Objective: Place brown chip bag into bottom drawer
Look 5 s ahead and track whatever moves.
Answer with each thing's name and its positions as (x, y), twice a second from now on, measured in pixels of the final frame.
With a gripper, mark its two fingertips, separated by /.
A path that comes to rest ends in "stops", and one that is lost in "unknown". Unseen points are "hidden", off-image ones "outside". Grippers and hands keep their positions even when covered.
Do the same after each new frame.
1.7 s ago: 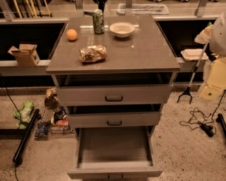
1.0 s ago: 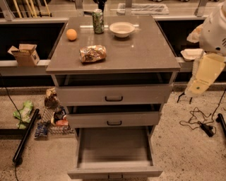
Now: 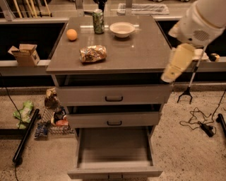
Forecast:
crumpled brown chip bag: (93, 54) (93, 54) (93, 54) (93, 54) (93, 54) (93, 54) (93, 54) (93, 54) (93, 52) (96, 53) (103, 54)
robot gripper: (166, 80)/(167, 72) (143, 70)/(145, 61) (131, 66)/(132, 57) (122, 65)/(124, 56) (111, 63)/(112, 54) (102, 62)/(103, 53) (98, 63)/(97, 52) (94, 63)/(94, 50) (93, 59)/(93, 49) (96, 60)/(95, 50) (103, 63)/(102, 51)

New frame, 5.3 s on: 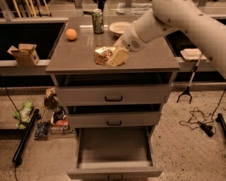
crumpled brown chip bag: (109, 56) (111, 68) (115, 78) (121, 88) (126, 99) (129, 111) (131, 116) (132, 125) (133, 133) (133, 134) (133, 139)
robot gripper: (110, 65)/(109, 53) (111, 77)/(110, 65) (115, 87)/(114, 75) (121, 96)/(120, 85) (125, 106)/(124, 96) (128, 117)/(127, 108) (130, 122)/(129, 113) (130, 130)/(130, 122) (131, 138)/(131, 130) (132, 139)/(131, 131) (132, 144)/(132, 136)

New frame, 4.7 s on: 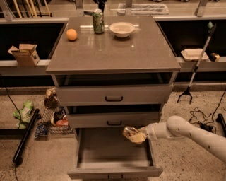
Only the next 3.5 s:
crumpled brown chip bag: (133, 135) (134, 141) (134, 145) (133, 148) (131, 150) (130, 150) (130, 153) (130, 155)
robot gripper: (132, 140)/(131, 132) (132, 146)/(132, 138) (132, 150)/(132, 143) (130, 153)/(131, 145) (129, 154)/(130, 147) (128, 155)/(129, 148) (128, 157)/(129, 147) (129, 159)/(131, 146)

